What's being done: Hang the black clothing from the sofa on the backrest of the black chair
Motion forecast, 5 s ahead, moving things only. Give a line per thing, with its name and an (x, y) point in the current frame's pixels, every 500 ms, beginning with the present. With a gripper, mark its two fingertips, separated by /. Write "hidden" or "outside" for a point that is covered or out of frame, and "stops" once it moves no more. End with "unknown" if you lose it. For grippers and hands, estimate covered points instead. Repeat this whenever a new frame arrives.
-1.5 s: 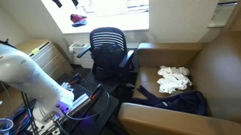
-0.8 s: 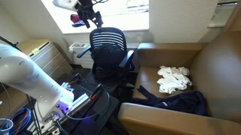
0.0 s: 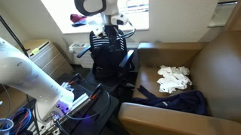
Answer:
gripper: (118, 52)/(112, 45) (127, 76)/(125, 67) (135, 76)/(135, 67) (155, 101)/(158, 89) (160, 102)/(166, 90) (173, 108)/(183, 99) (178, 106)/(189, 98) (179, 102)/(189, 93) (185, 106)/(194, 97) (181, 104)/(186, 94) (185, 102)/(188, 96)

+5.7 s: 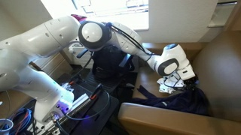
dark navy garment: (181, 102) (189, 89) (185, 79) (198, 45) (190, 24) (165, 17) (133, 10) (124, 12) (120, 16) (105, 17) (117, 24)
gripper: (195, 91)/(195, 90) (213, 62)/(213, 62) (200, 53)/(200, 52) (217, 11)/(217, 10) outside outside outside outside outside outside outside

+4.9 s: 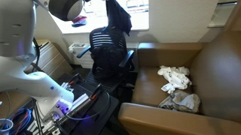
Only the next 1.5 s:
dark navy garment: (117, 24) (115, 26) (114, 31) (114, 39)

